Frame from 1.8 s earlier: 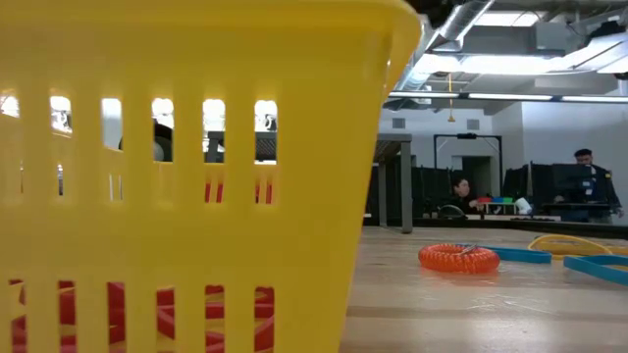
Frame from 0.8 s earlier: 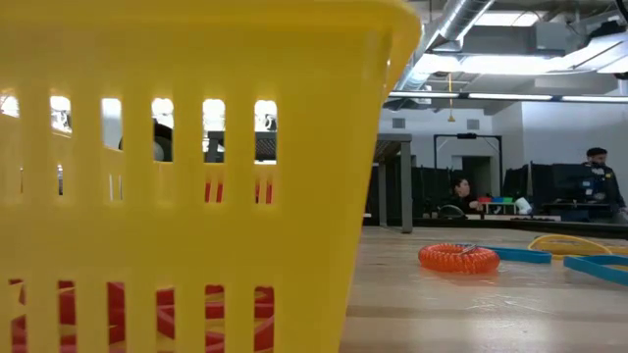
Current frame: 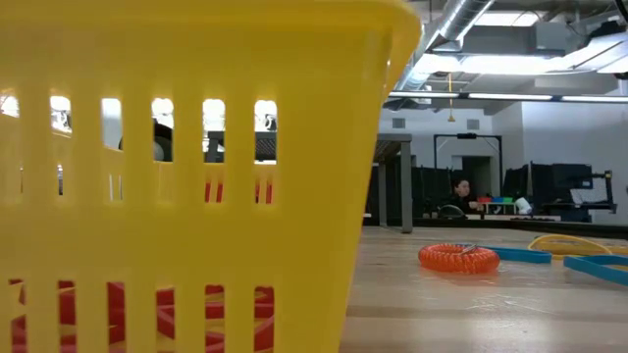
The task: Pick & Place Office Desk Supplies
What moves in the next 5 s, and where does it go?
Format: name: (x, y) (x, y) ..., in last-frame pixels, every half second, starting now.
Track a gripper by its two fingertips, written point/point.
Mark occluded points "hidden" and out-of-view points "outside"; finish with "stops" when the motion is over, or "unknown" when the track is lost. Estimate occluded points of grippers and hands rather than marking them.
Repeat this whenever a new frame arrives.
red rubber band: hidden hidden hidden hidden hidden hidden hidden hidden hidden (240, 153) (235, 136)
left gripper: outside outside outside outside outside outside outside outside outside (199, 168)/(213, 163) (215, 115)/(228, 113)

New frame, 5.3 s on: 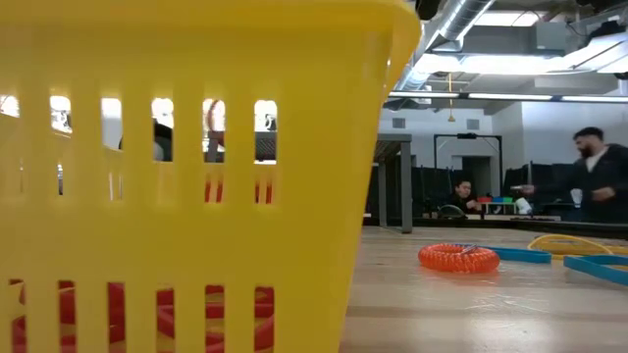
red rubber band: (232, 126) (200, 155) (243, 149) hidden hidden hidden hidden hidden hidden hidden hidden
left gripper: (224, 83)/(237, 83) (194, 132)/(208, 129) (118, 176)/(206, 188) (137, 83)/(226, 86) outside outside (123, 156)/(177, 159) (110, 197)/(154, 197) (113, 206)/(139, 206) (113, 206)/(133, 206) outside

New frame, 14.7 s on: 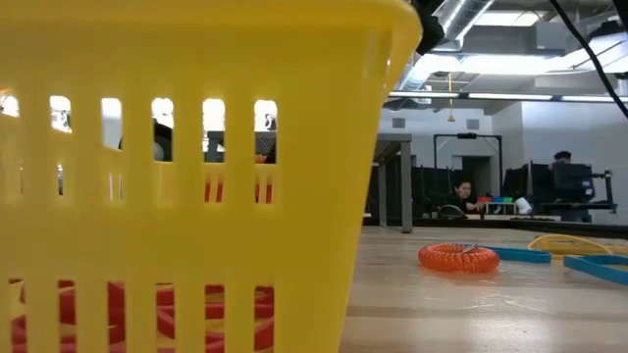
right gripper: (261, 165)/(273, 171) (240, 162)/(319, 175) (240, 157)/(319, 169) outside outside outside outside (29, 142)/(47, 152) (40, 174)/(57, 180) (37, 179)/(62, 187) (14, 165)/(80, 182)

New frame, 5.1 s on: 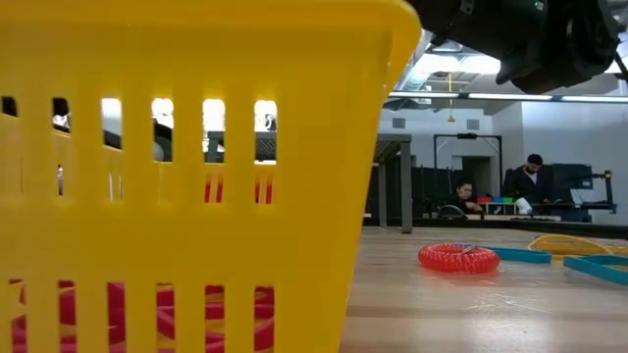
right gripper: (10, 162)/(83, 181) (10, 157)/(83, 176) (10, 93)/(83, 113) outside outside outside outside outside outside outside outside

